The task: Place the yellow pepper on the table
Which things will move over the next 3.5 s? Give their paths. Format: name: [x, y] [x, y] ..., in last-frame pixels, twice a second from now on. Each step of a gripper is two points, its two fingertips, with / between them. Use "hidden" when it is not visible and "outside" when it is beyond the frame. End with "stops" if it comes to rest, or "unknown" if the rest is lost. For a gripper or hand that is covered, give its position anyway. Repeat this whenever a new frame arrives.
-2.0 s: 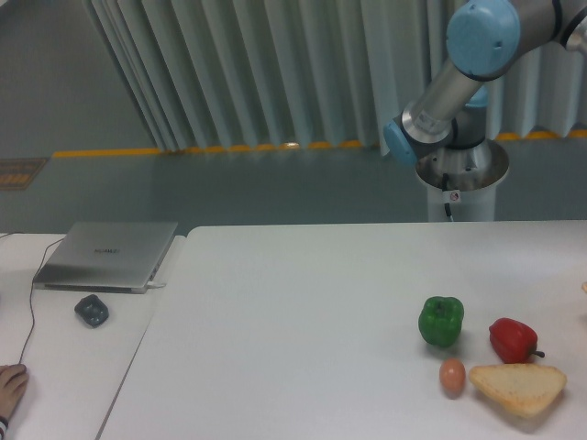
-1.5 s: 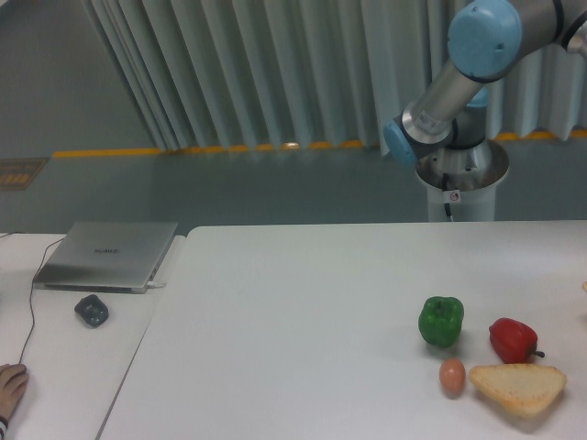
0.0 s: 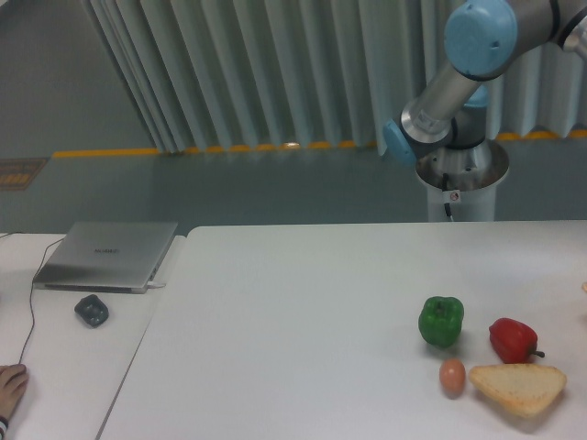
yellow bell pepper: hidden hidden hidden hidden [561, 291] [528, 292] [521, 295] [516, 297]
gripper: outside outside outside outside [574, 295]/[556, 273] [539, 297]/[523, 276] [538, 302]/[520, 277] [552, 309]/[523, 270]

